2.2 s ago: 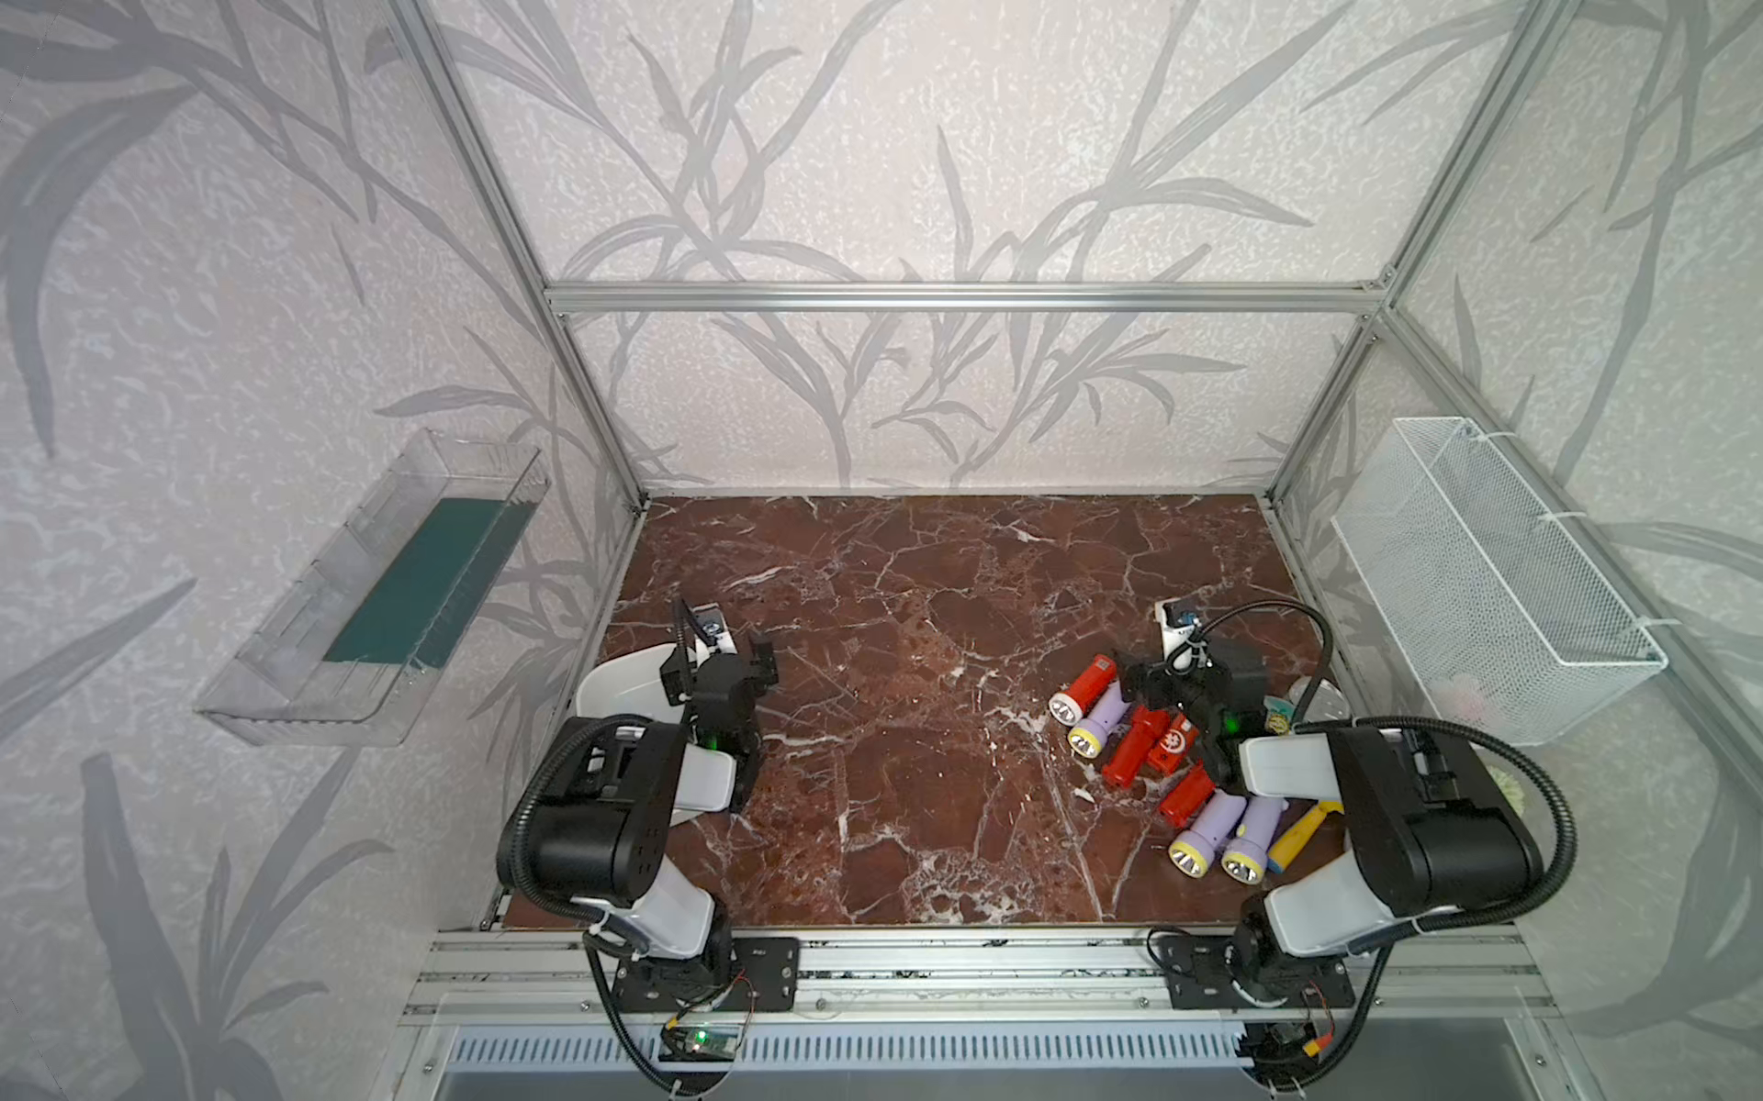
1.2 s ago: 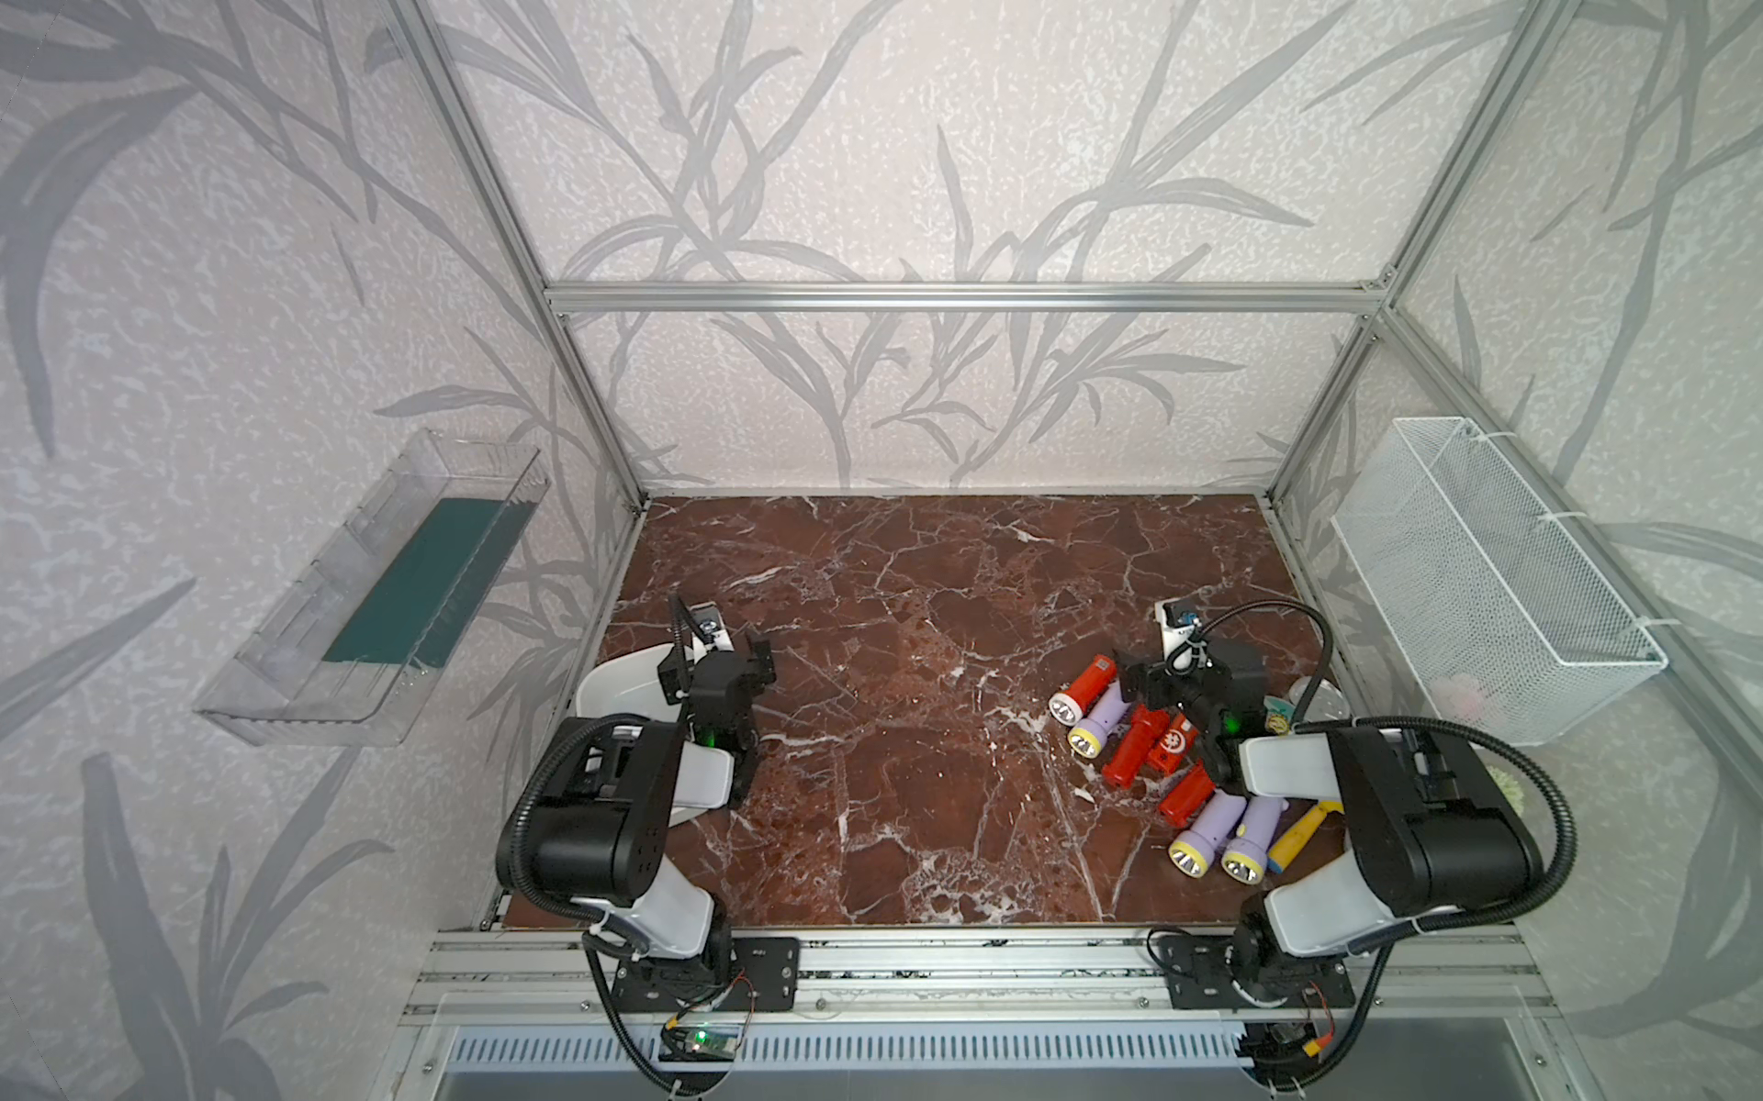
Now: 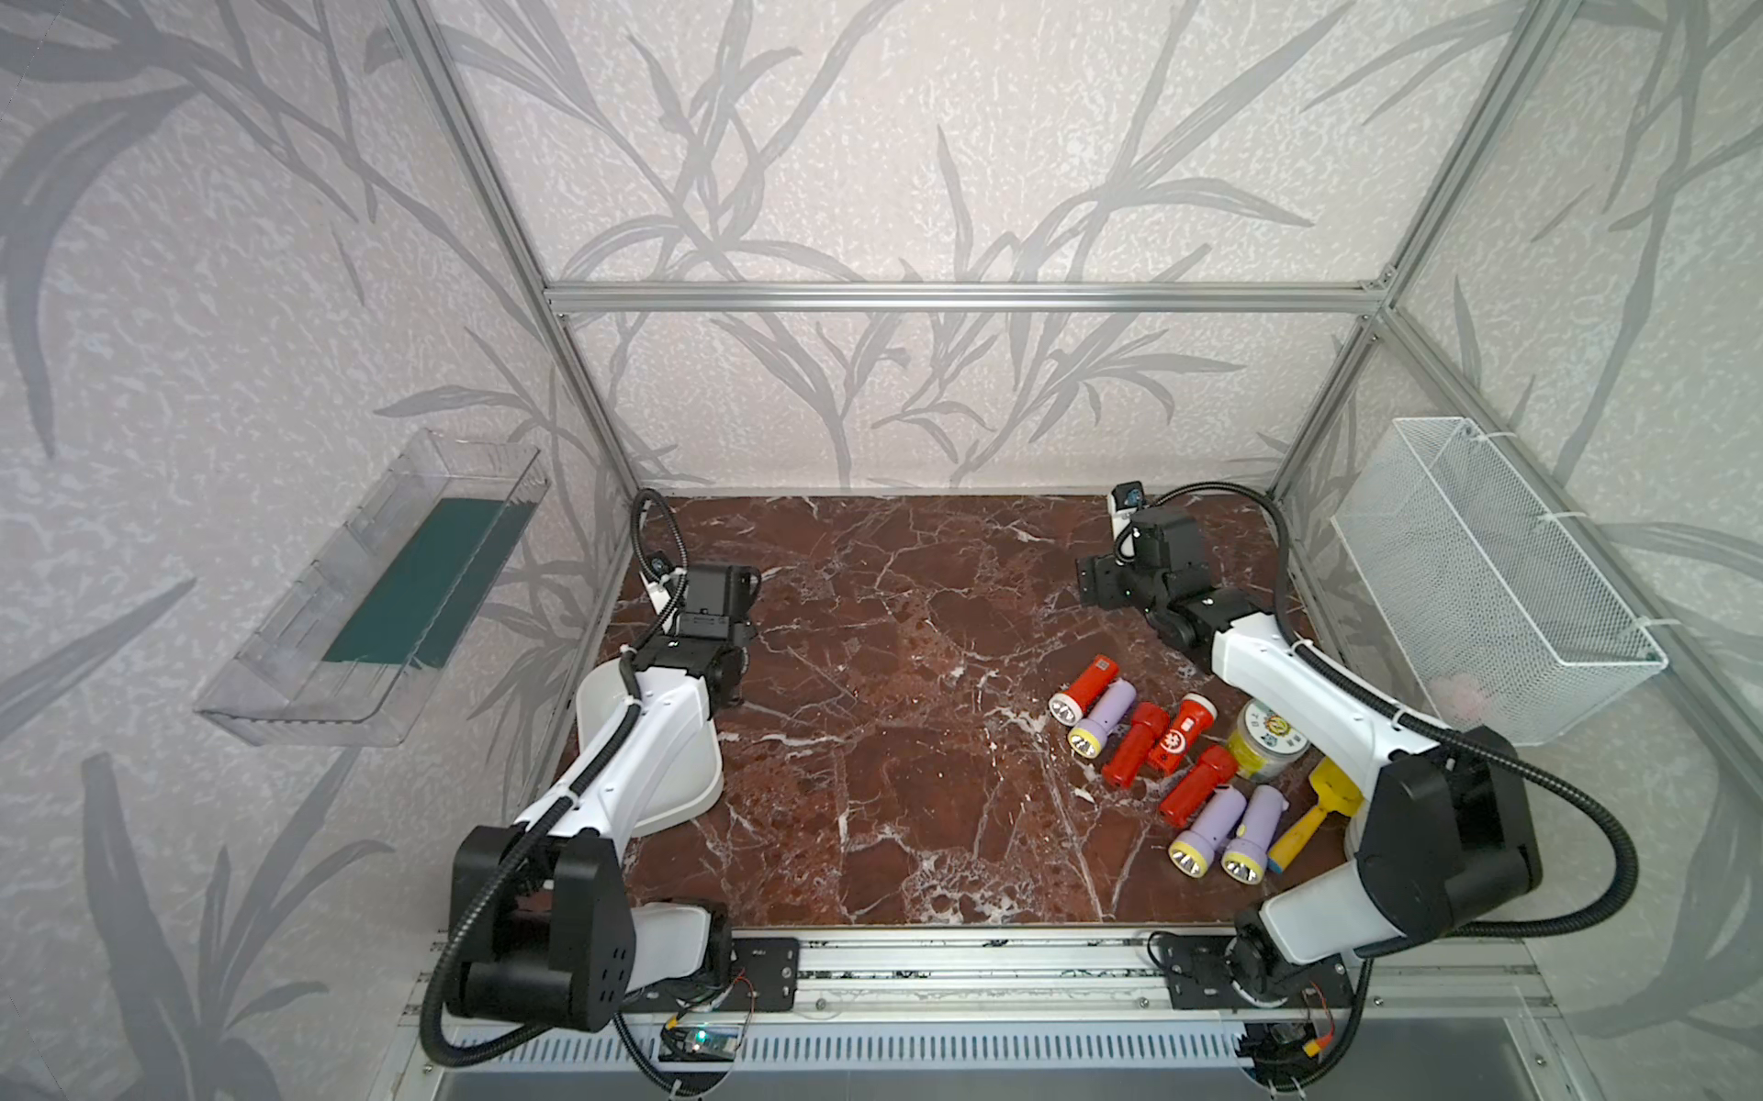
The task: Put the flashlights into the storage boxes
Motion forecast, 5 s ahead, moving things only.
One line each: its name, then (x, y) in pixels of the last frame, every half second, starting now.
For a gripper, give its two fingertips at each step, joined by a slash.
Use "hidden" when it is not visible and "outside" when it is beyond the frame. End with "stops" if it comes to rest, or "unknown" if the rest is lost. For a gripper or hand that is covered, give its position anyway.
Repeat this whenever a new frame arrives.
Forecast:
white storage box: (647, 738) (647, 738) (677, 739) (730, 707) (796, 676) (867, 653) (905, 659) stops
robot's left gripper: (648, 651)/(714, 614) (670, 702)/(722, 664) (706, 698)/(721, 687) (754, 651)/(761, 647) (836, 618)/(843, 615) (910, 609)/(918, 607) (953, 624)/(962, 623) (951, 624)/(999, 623) (880, 585)/(940, 585) (839, 563)/(901, 561) (851, 572)/(912, 572)
robot's right gripper: (1084, 560)/(1147, 551) (1043, 590)/(1097, 580) (1040, 596)/(1093, 586) (1044, 611)/(1097, 600) (1062, 631)/(1117, 622) (1072, 650)/(1128, 642) (1071, 665)/(1127, 659) (1072, 678)/(1137, 675) (1065, 662)/(1127, 663) (1051, 669)/(1109, 675) (1051, 673)/(1105, 681)

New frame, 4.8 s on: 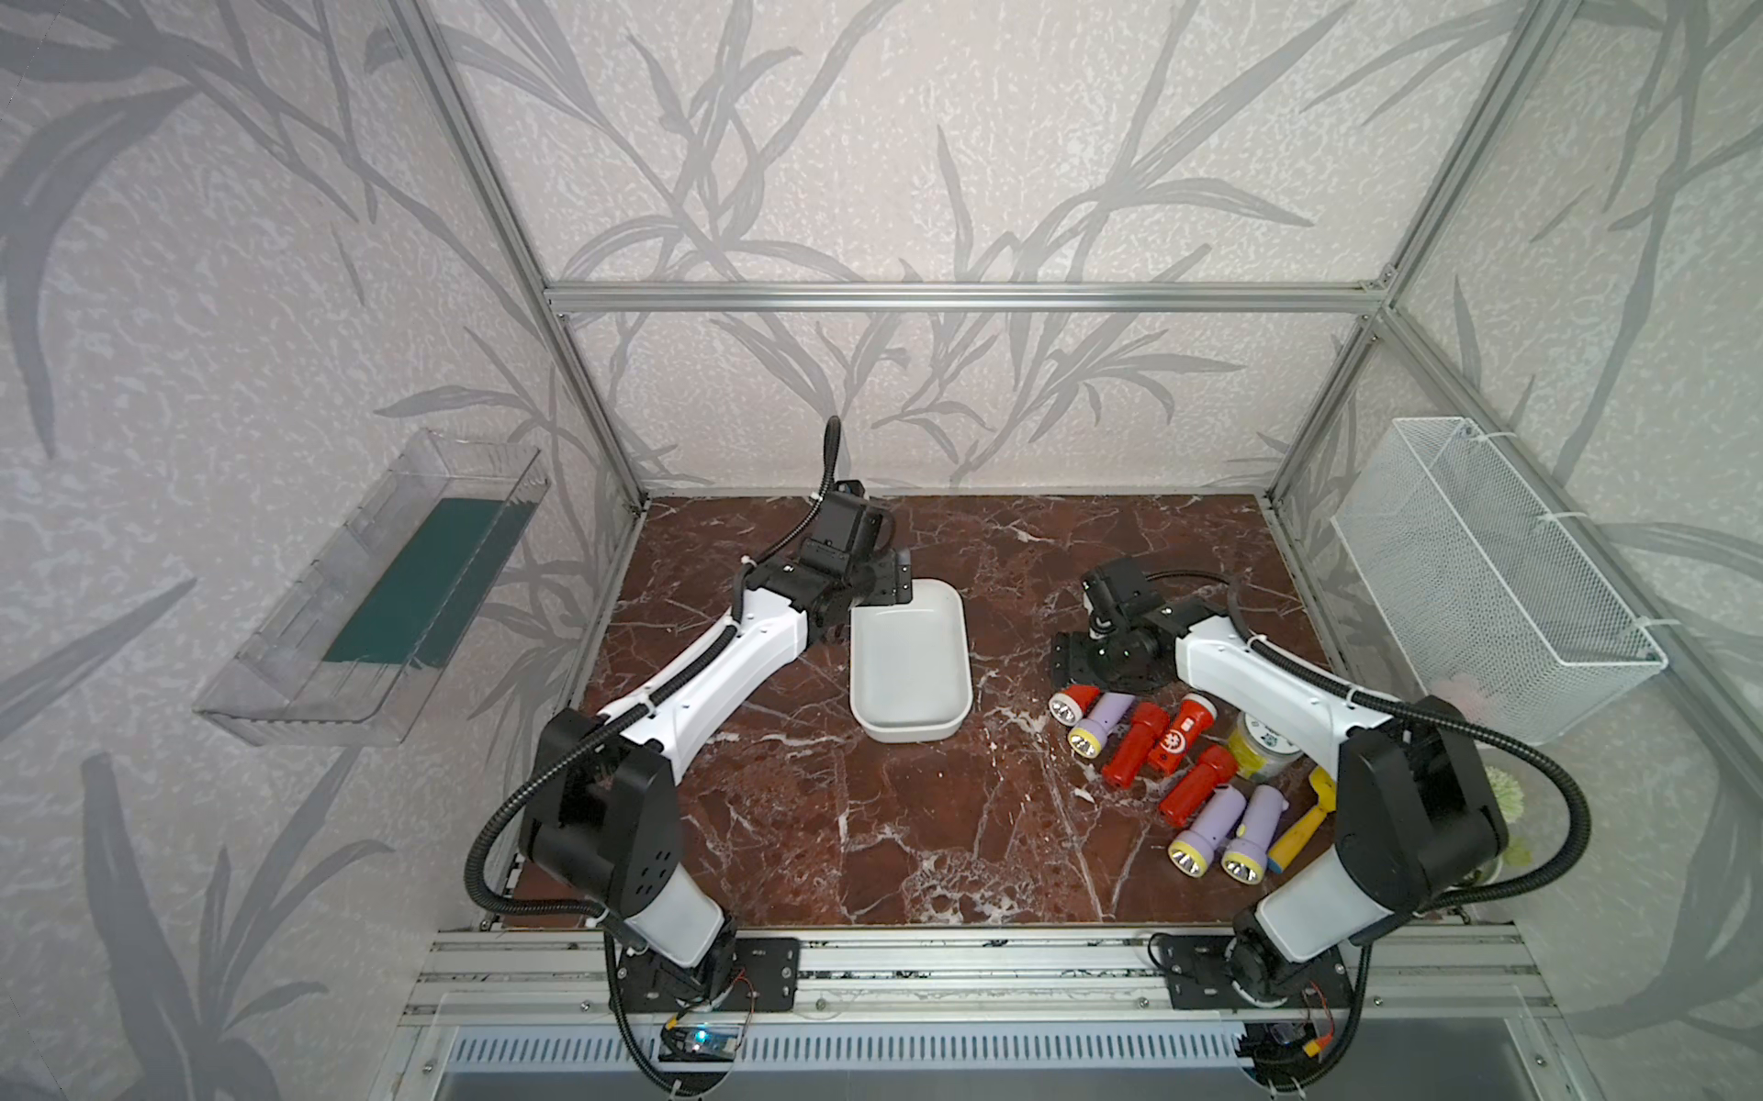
red flashlight with white head: (1083, 688) (1083, 688) (1083, 688) (1082, 688) (1078, 686) (1070, 678) (1066, 674) (1066, 673) (1066, 672) (1061, 661) (1041, 622)
robot's left gripper: (841, 571)/(903, 569) (854, 572)/(915, 572) (873, 576)/(932, 577) (915, 603)/(965, 611) (915, 646)/(960, 662) (898, 691)/(944, 706) (899, 689)/(946, 709) (899, 686)/(947, 707) (903, 673)/(951, 695) (924, 657)/(971, 681) (929, 643)/(977, 668)
robot's right gripper: (1051, 670)/(1107, 677) (1052, 676)/(1103, 685) (1053, 683)/(1098, 691) (1051, 688)/(1096, 697) (1043, 686)/(1087, 697) (1038, 670)/(1077, 681) (1041, 668)/(1070, 676) (1045, 670)/(1067, 677) (1045, 665)/(1066, 671) (1038, 653)/(1059, 660) (1017, 611)/(1038, 618)

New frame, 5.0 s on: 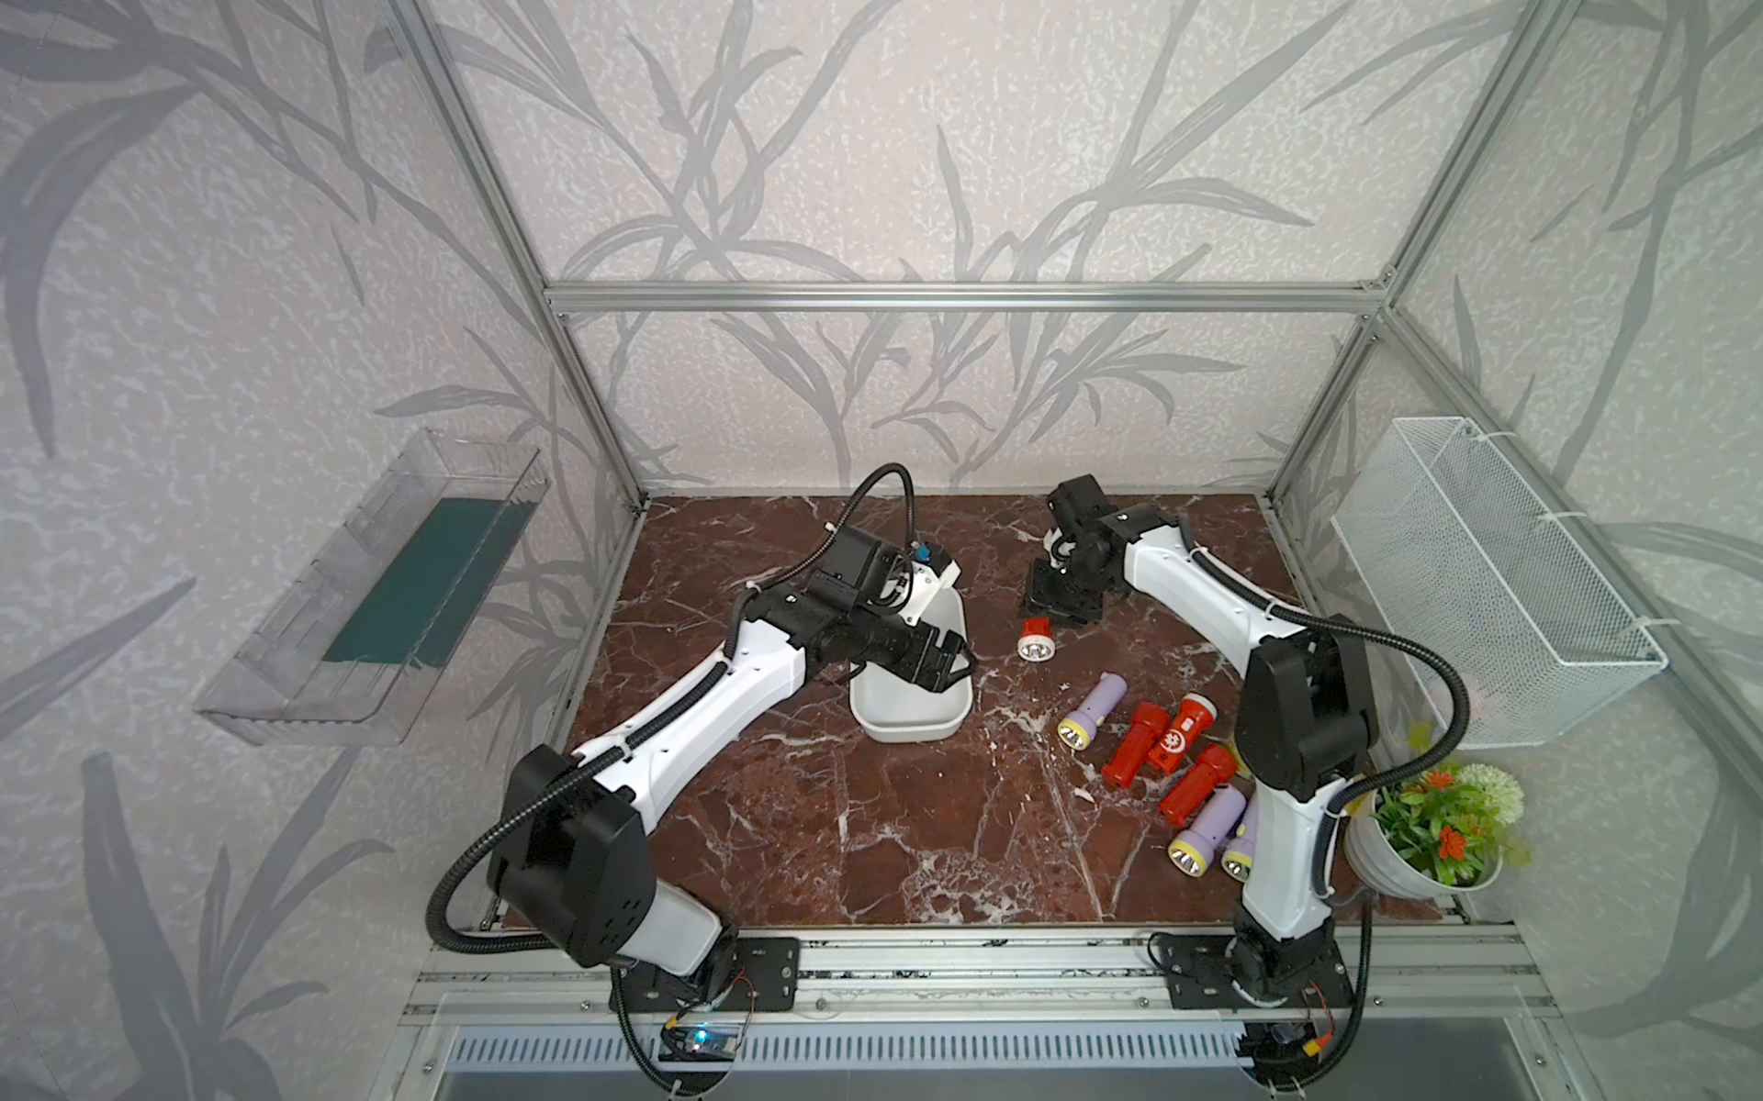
red flashlight with white head: (1041, 622) (1019, 608) (983, 606) (944, 609) (919, 620) (905, 635) (895, 647) (886, 654) stops
robot's left gripper: (929, 643)/(977, 668) (919, 639)/(968, 667) (898, 628)/(950, 657) (869, 640)/(925, 665) (848, 649)/(905, 670) (840, 651)/(898, 671) (836, 650)/(894, 668) (834, 649)/(893, 666) (835, 642)/(893, 659) (854, 628)/(909, 645) (904, 612)/(956, 633)
robot's right gripper: (1017, 611)/(1038, 618) (994, 595)/(1016, 600) (957, 594)/(978, 598) (914, 593)/(935, 596) (893, 607)/(914, 609) (878, 632)/(899, 634) (867, 645)/(888, 648) (862, 644)/(888, 648) (870, 622)/(898, 625) (930, 591)/(965, 594) (1015, 646)/(1052, 653)

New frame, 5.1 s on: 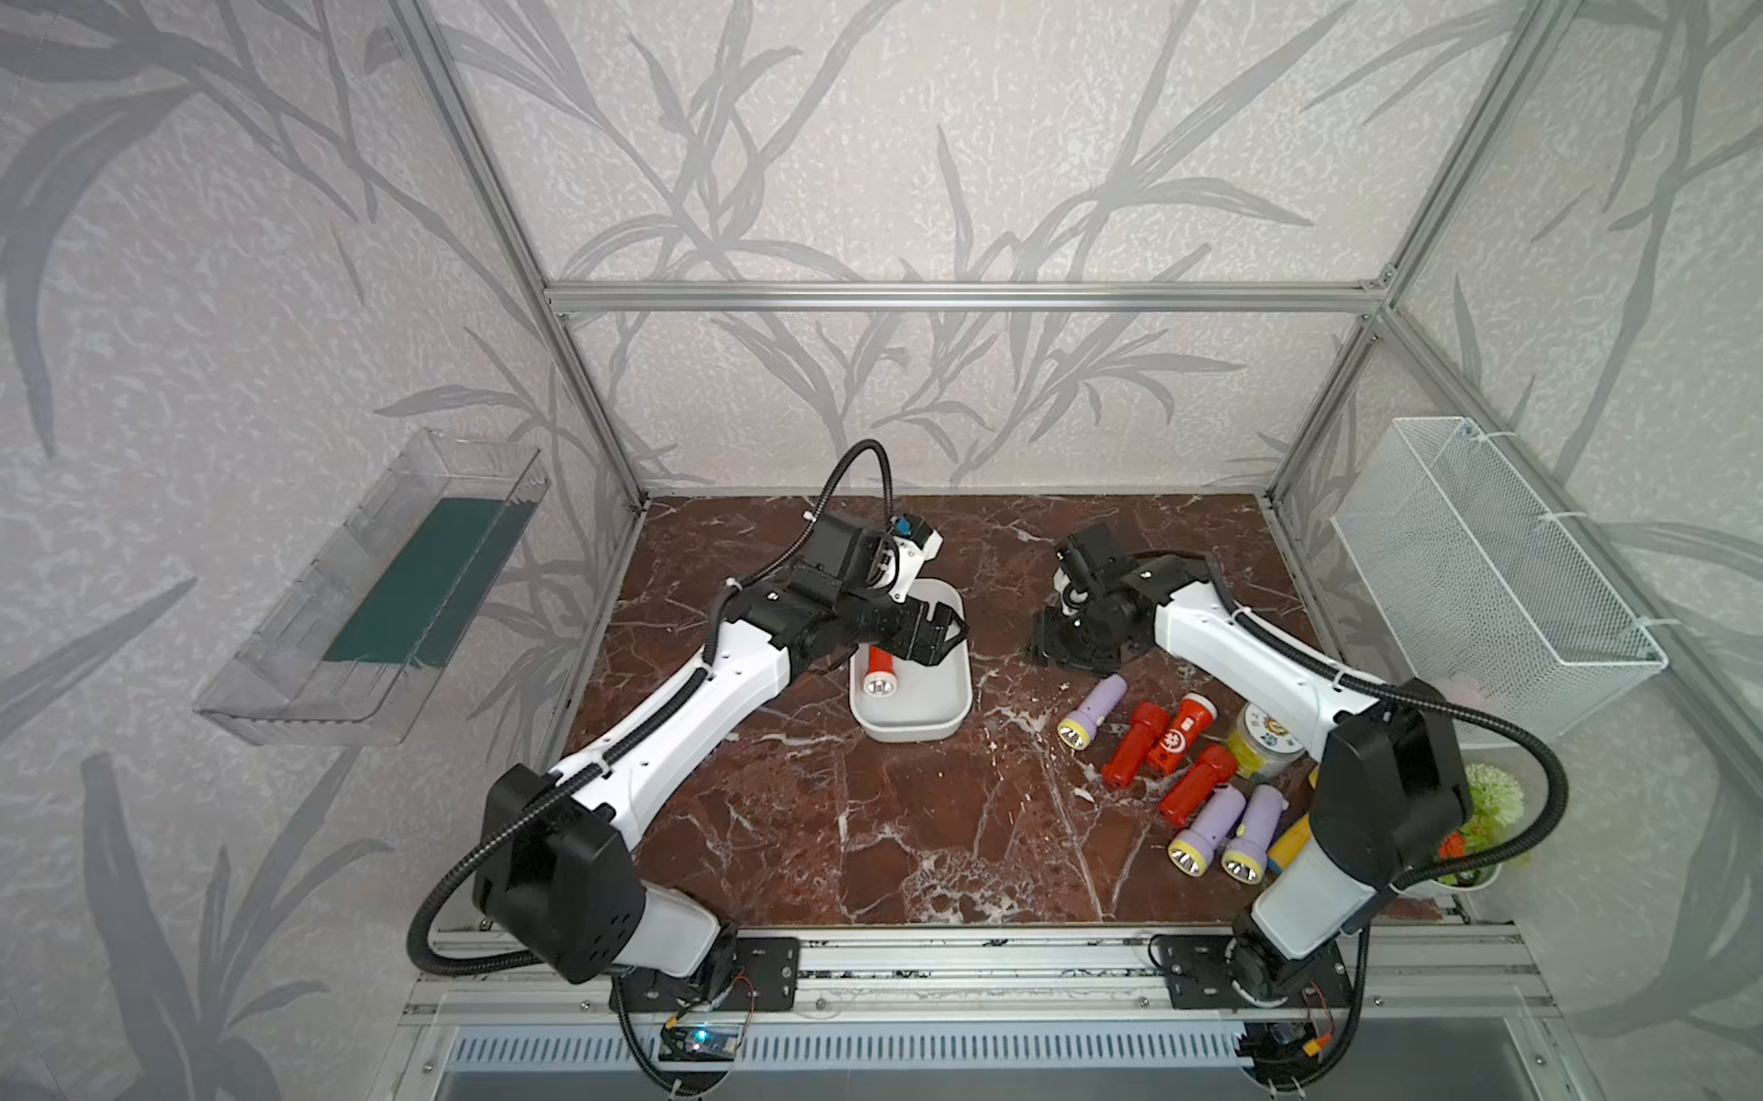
purple flashlight: (1091, 710) (1091, 710) (1091, 710) (1091, 710) (1091, 710) (1091, 710) (1091, 709) (1087, 695) (1062, 651) (1026, 630) (973, 619)
robot's left gripper: (916, 611)/(968, 634) (961, 617)/(1011, 645) (1004, 636)/(1053, 668) (1001, 635)/(1051, 668) (992, 632)/(1043, 664) (981, 624)/(1031, 654) (974, 620)/(1022, 648) (956, 622)/(1005, 648) (927, 618)/(978, 642) (901, 617)/(953, 640) (867, 622)/(922, 642)
robot's right gripper: (1025, 655)/(1061, 664) (1074, 689)/(1110, 702) (1087, 703)/(1129, 720) (1078, 703)/(1119, 720) (1069, 695)/(1108, 714) (1068, 700)/(1104, 717) (1073, 703)/(1100, 715) (1069, 686)/(1091, 696) (1045, 638)/(1067, 648) (1008, 621)/(1030, 628) (948, 607)/(970, 612)

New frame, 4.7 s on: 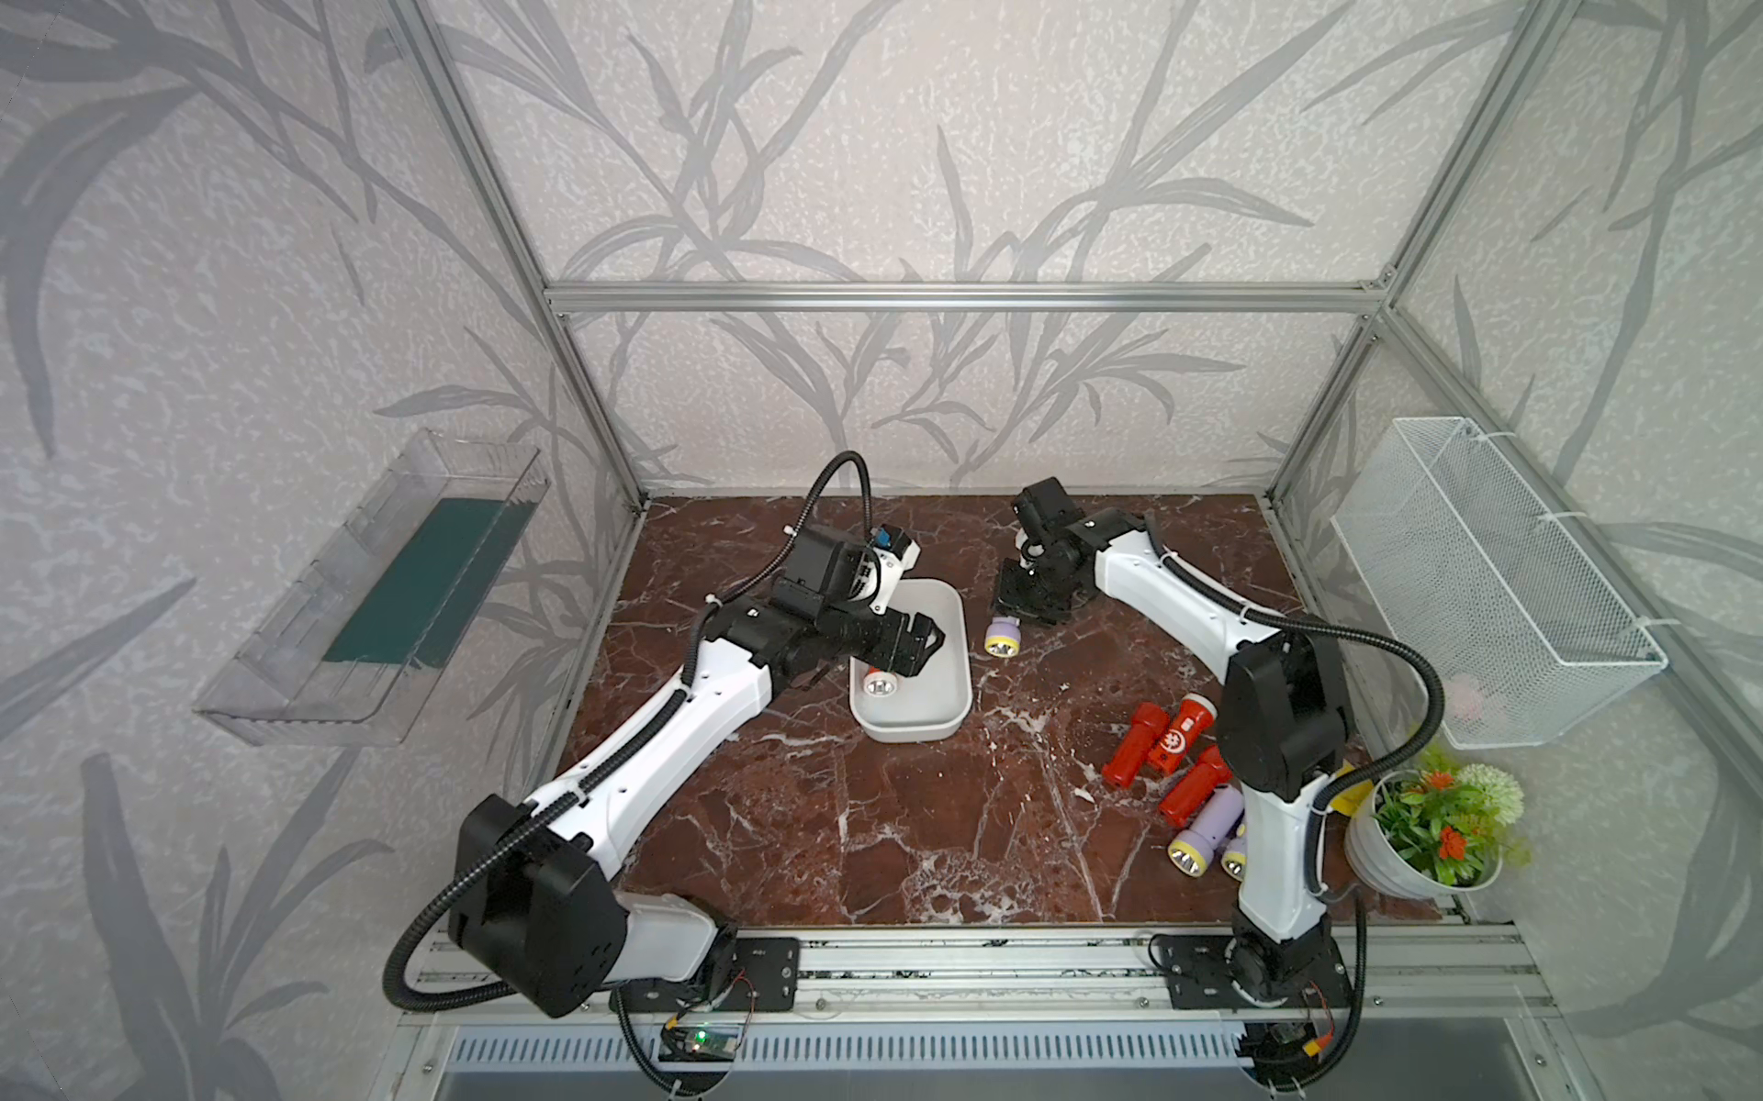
purple flashlight: (1005, 619) (952, 619) (920, 633) (918, 648) stops
robot's left gripper: (888, 616)/(941, 639) (855, 625)/(910, 645) (835, 628)/(892, 645) (830, 633)/(887, 648) (826, 635)/(884, 649) (839, 628)/(894, 642) (902, 629)/(954, 648) (962, 624)/(1011, 649) (1007, 638)/(1055, 670) (1006, 659)/(1052, 698) (998, 658)/(1045, 699)
robot's right gripper: (986, 609)/(1009, 616) (925, 608)/(947, 613) (899, 625)/(922, 628) (897, 645)/(919, 647) (890, 648)/(920, 650) (925, 594)/(958, 596) (1045, 659)/(1081, 666) (1095, 740)/(1133, 751) (1127, 757)/(1164, 773) (1121, 748)/(1156, 765) (1114, 741)/(1148, 758)

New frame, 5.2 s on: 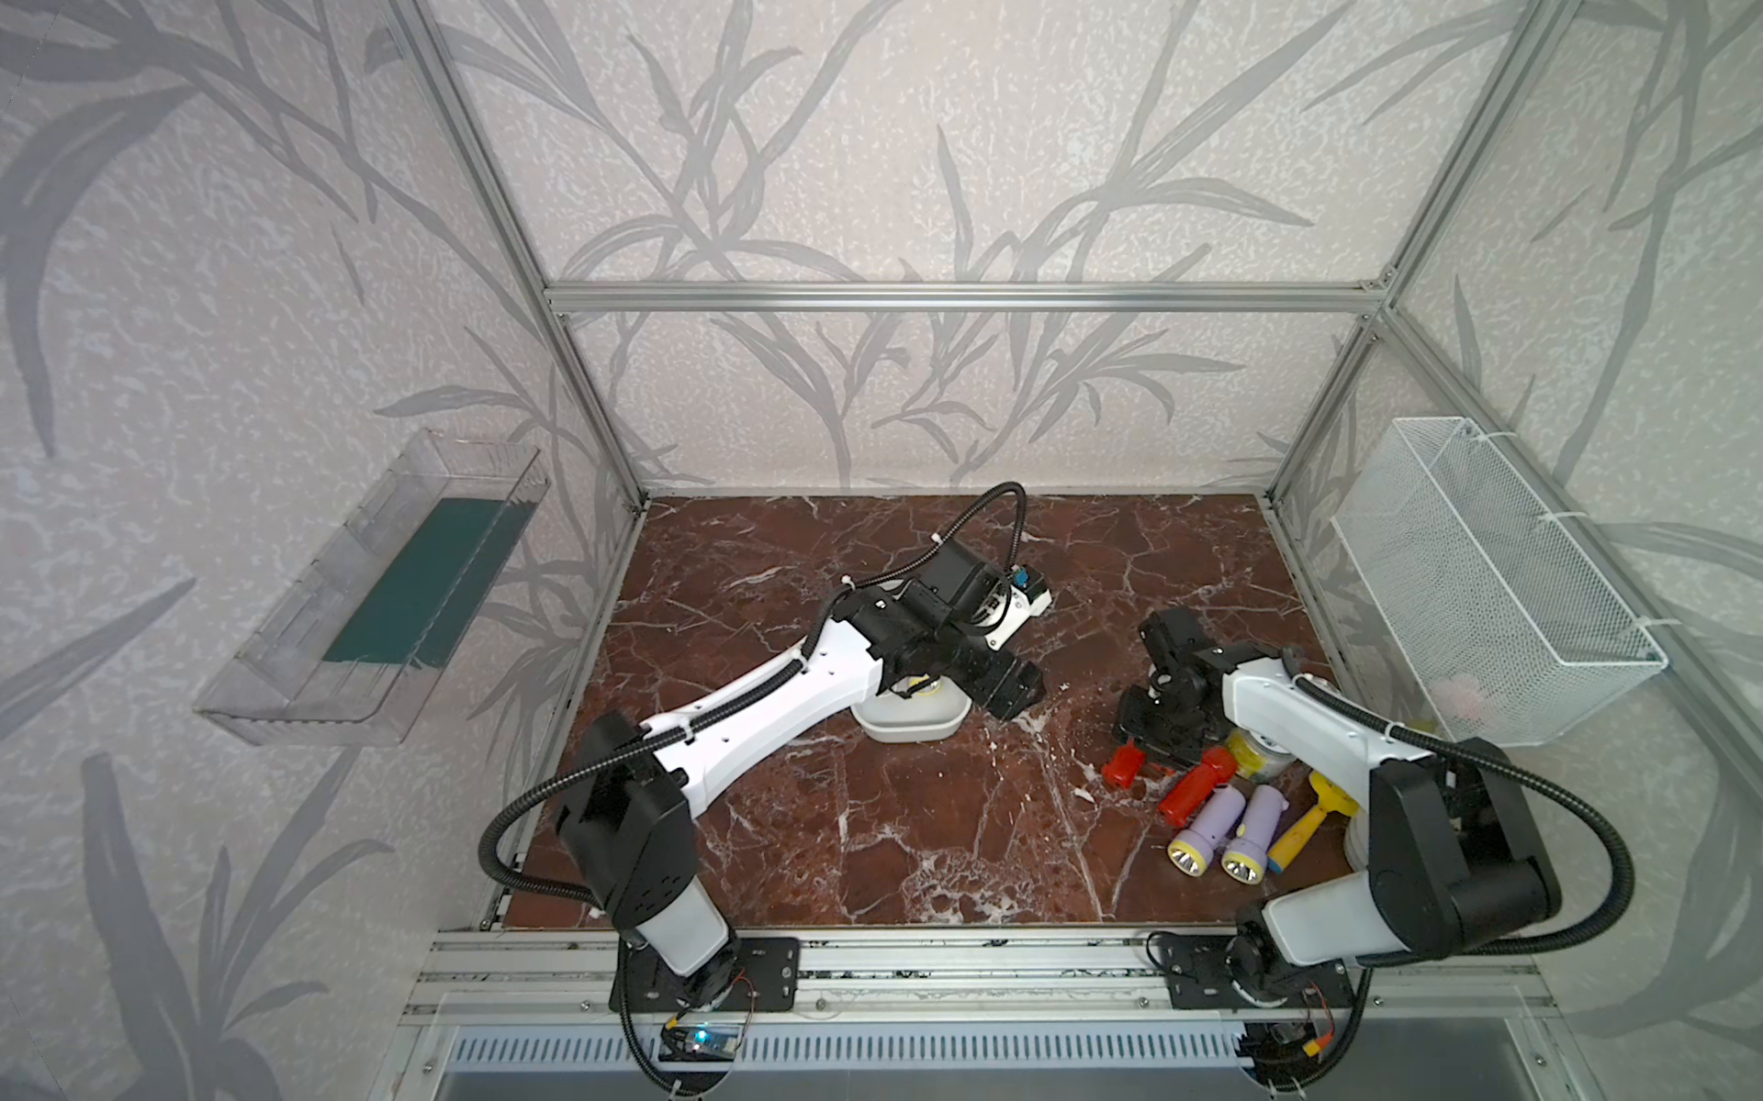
all-red flashlight: (1135, 743) (1129, 743) (1124, 738) (1116, 710) (1080, 663) (1014, 636) (953, 619) (950, 644) (953, 654) stops
robot's left gripper: (997, 656)/(1043, 698) (992, 654)/(1039, 696) (986, 655)/(1033, 696) (973, 659)/(1022, 698) (940, 641)/(992, 677) (884, 629)/(940, 658) (848, 638)/(908, 664) (828, 652)/(890, 674) (824, 650)/(885, 671) (824, 648)/(885, 668) (844, 646)/(902, 666)
robot's right gripper: (1112, 740)/(1146, 756) (1106, 737)/(1139, 752) (1106, 738)/(1131, 748) (1100, 707)/(1123, 716) (1060, 659)/(1083, 666) (993, 626)/(1015, 630) (929, 611)/(951, 611) (929, 640)/(951, 637) (934, 654)/(957, 651) (931, 653)/(960, 649) (963, 614)/(997, 610)

